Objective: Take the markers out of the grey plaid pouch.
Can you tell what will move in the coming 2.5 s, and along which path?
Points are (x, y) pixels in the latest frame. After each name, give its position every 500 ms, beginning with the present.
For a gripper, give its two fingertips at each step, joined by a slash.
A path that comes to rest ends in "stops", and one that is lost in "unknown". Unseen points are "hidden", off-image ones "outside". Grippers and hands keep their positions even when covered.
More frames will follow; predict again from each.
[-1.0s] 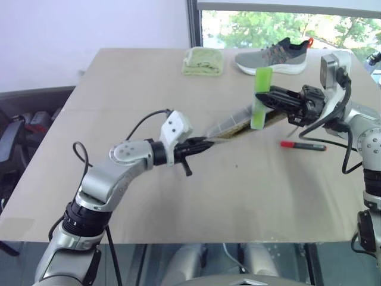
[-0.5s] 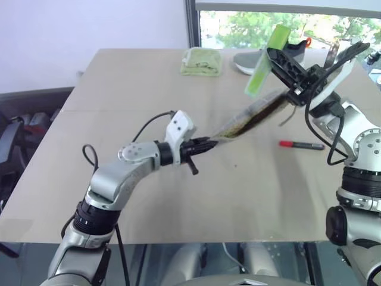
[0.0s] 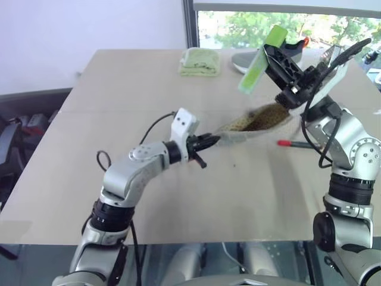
green highlighter: (263, 60) (278, 99) (293, 138) (307, 171) stops
grey plaid pouch: (256, 122) (234, 120) (213, 117) (185, 107) (165, 122) (161, 130)
left gripper: (218, 136)/(220, 138) (198, 129)/(200, 131) (178, 122)/(180, 124) (160, 107)/(162, 108) (143, 141)/(146, 144) (141, 147)/(155, 155)
right gripper: (267, 45)/(264, 47) (278, 77)/(272, 88) (288, 109)/(280, 128) (297, 131)/(287, 155) (311, 148)/(302, 166) (323, 155)/(312, 170)

